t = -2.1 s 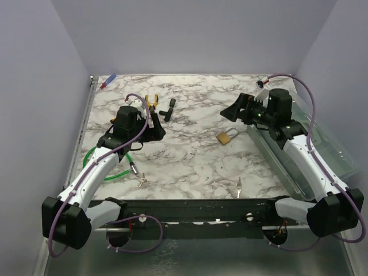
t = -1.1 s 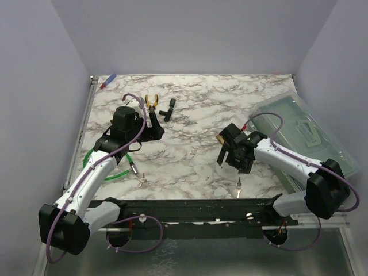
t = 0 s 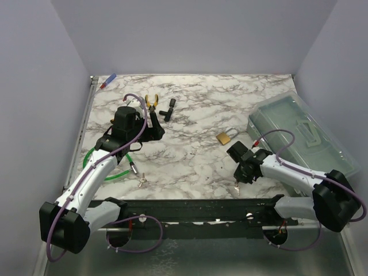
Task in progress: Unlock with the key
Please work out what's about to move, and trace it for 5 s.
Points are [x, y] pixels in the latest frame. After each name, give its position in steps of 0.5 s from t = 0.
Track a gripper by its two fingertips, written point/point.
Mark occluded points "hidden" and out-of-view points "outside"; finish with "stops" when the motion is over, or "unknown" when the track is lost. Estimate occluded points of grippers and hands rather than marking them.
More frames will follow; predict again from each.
small silver keys on a ring: [237, 187] [236, 185] [236, 183] [237, 184] [235, 182] [229, 174] [223, 166] [215, 155] [207, 144] [203, 144] [202, 143]
robot's left gripper: [147, 132]/[164, 131] [148, 132]/[164, 131] [156, 131]/[171, 131] [155, 130]/[171, 130] [155, 130]/[170, 130] [155, 130]/[170, 130] [157, 130]/[172, 130] [169, 136]/[183, 136] [184, 134]/[192, 131] [195, 133]/[199, 131] [198, 133]/[201, 132]
robot's right gripper: [240, 179]/[240, 179] [237, 174]/[237, 174] [229, 163]/[239, 167] [231, 176]/[243, 181] [235, 181]/[240, 184] [236, 181]/[237, 181] [227, 169]/[227, 169] [216, 155]/[216, 155] [209, 145]/[209, 145] [205, 146]/[205, 146] [205, 145]/[205, 145]

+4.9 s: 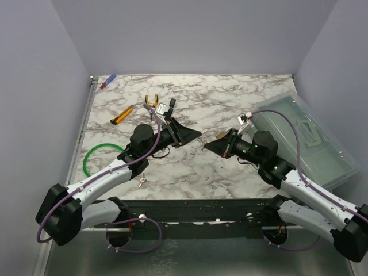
small silver keys on a ring: [202, 143] [202, 144] [203, 141] [206, 140] [204, 146] [204, 147] [204, 146] [204, 146] [203, 145] [203, 144] [221, 135]
robot's left gripper: [197, 133]/[201, 132] [200, 135]/[200, 135] [201, 135]/[201, 135] [205, 130]/[205, 130] [205, 137]/[205, 137] [205, 137]/[205, 137] [205, 137]/[205, 137] [205, 135]/[205, 135] [205, 134]/[205, 134] [201, 132]/[206, 135] [190, 129]/[204, 136]
robot's right gripper: [205, 145]/[205, 145] [204, 144]/[204, 144] [201, 146]/[208, 145] [206, 150]/[211, 142] [204, 149]/[207, 141] [205, 146]/[208, 139] [204, 145]/[206, 140] [203, 145]/[205, 142] [202, 144]/[203, 142] [202, 143]/[202, 143] [222, 137]/[222, 137]

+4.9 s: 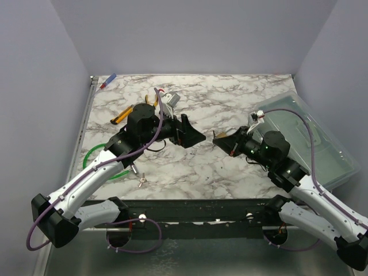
small silver keys on a ring: [214, 139] [240, 126] [263, 132] [265, 139] [266, 140] [266, 141] [258, 139] [250, 143] stops
brass padlock: [227, 136] [227, 136] [227, 136] [227, 136] [225, 136] [219, 139] [200, 149] [195, 153] stops
robot's left gripper: [192, 129]/[205, 136] [196, 126]/[212, 135] [216, 122]/[230, 134] [220, 128]/[232, 139] [219, 132]/[229, 141] [216, 135]/[224, 141] [194, 149]/[204, 149] [183, 154]/[200, 151] [186, 152]/[204, 151] [185, 155]/[203, 154] [186, 157]/[200, 156]
robot's right gripper: [215, 139]/[215, 139] [240, 128]/[241, 128] [263, 130]/[263, 130] [267, 135]/[267, 135] [269, 138]/[269, 138] [269, 138]/[269, 138] [259, 138]/[259, 138] [249, 141]/[249, 141] stops

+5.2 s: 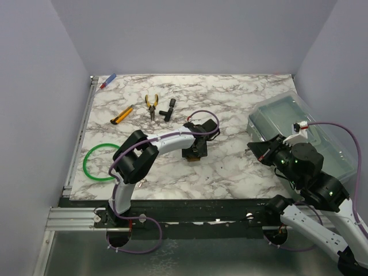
small silver keys on a ring: [248, 145] [246, 145] [239, 144] [226, 146] [212, 149] [204, 149] [201, 148] [199, 146] [197, 144] stops
brass padlock: [194, 154] [194, 152] [193, 141] [191, 133] [191, 127] stops
robot's left gripper: [188, 156]/[199, 156] [189, 155]/[200, 154] [189, 144]/[200, 141] [189, 136]/[199, 131] [189, 130]/[199, 124] stops
robot's right gripper: [250, 143]/[250, 143] [248, 143]/[248, 143] [242, 141]/[242, 141] [226, 145]/[226, 145] [211, 147]/[211, 147] [204, 149]/[204, 149] [200, 146]/[200, 146] [198, 144]/[198, 144] [197, 142]/[197, 142] stops

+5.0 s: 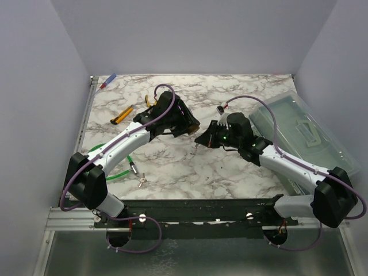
small silver keys on a ring: [196, 143] [196, 143] [196, 141] [196, 139] [196, 138] [195, 136] [195, 135] [194, 136] stops
robot's right gripper: [196, 140]/[196, 140] [197, 140]/[197, 140] [197, 139]/[197, 139] [196, 138]/[196, 138] [197, 137]/[197, 137] [197, 135]/[197, 135] [197, 134]/[197, 134] [196, 135]/[196, 135] [194, 135]/[195, 135] [193, 134]/[193, 134] [192, 133]/[192, 133]

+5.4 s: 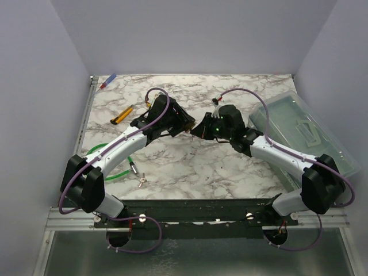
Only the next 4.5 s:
small silver keys on a ring: [191, 133] [191, 131] [191, 132] [193, 133] [194, 133] [193, 133] [192, 133] [192, 132] [191, 129] [194, 126]
brass padlock: [186, 122] [186, 122] [186, 122] [189, 124] [189, 125] [189, 125] [188, 124] [187, 122] [187, 117] [189, 114]
robot's left gripper: [185, 128]/[194, 120] [185, 126]/[193, 118] [186, 127]/[193, 119] [188, 128]/[196, 121] [188, 129]/[196, 121] [188, 129]/[195, 122] [188, 129]/[195, 121] [187, 128]/[194, 120] [187, 124]/[194, 116] [190, 121]/[196, 113]
robot's right gripper: [192, 132]/[192, 132] [191, 129]/[191, 129] [188, 130]/[191, 129] [191, 131]/[196, 129] [194, 133]/[198, 133] [193, 132]/[195, 132] [193, 132]/[193, 132] [192, 131]/[192, 131] [192, 127]/[192, 127] [195, 124]/[195, 124]

